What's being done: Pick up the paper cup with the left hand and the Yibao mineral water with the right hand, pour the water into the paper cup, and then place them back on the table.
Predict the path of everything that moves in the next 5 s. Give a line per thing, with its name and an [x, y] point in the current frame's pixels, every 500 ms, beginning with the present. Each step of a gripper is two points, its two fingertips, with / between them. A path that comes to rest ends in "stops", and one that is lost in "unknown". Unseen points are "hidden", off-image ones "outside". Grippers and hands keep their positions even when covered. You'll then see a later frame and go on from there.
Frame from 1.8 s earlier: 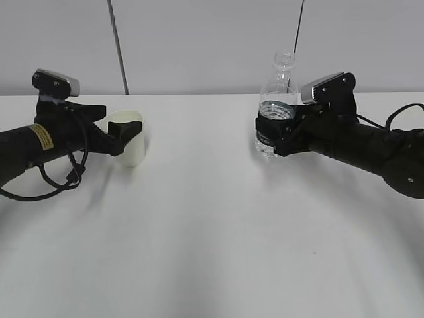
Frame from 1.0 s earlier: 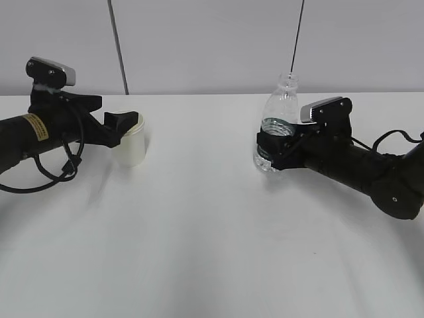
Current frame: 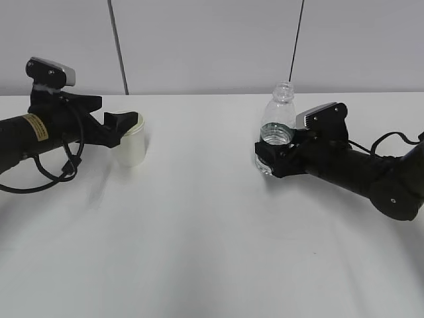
robot's left gripper: [109, 104]/[133, 115] [108, 102]/[132, 113] [107, 96]/[131, 107] [107, 96]/[131, 106] [106, 94]/[131, 104] [97, 85]/[123, 95] [65, 94]/[95, 100] [90, 119]/[115, 118] [99, 122]/[122, 120] [105, 127]/[125, 122] [110, 129]/[128, 124]
robot's right gripper: [258, 148]/[282, 137] [262, 142]/[287, 130] [265, 126]/[291, 114] [268, 107]/[295, 95] [270, 88]/[298, 75] [286, 74]/[316, 63] [324, 67]/[360, 58] [367, 76]/[411, 73] [387, 129]/outside [368, 178]/[413, 177] outside

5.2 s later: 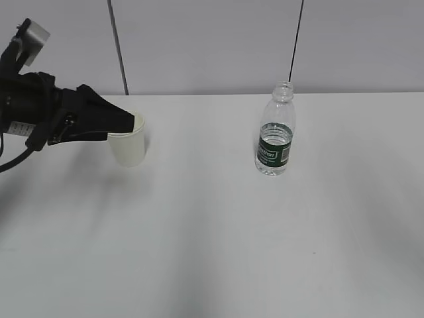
robot's left gripper: [111, 130]/[129, 124] [118, 133]/[133, 126] [120, 135]/[134, 127] [121, 135]/[134, 127] [119, 134]/[134, 127] [116, 133]/[132, 125] [98, 126]/[119, 116] [58, 91]/[85, 81] [22, 78]/[53, 72] [12, 72]/[37, 67] outside/[16, 80]

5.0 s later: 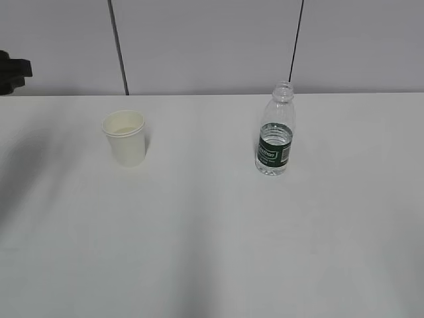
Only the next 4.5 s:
robot's left gripper: outside/[18, 76] outside/[16, 115] outside outside outside stops

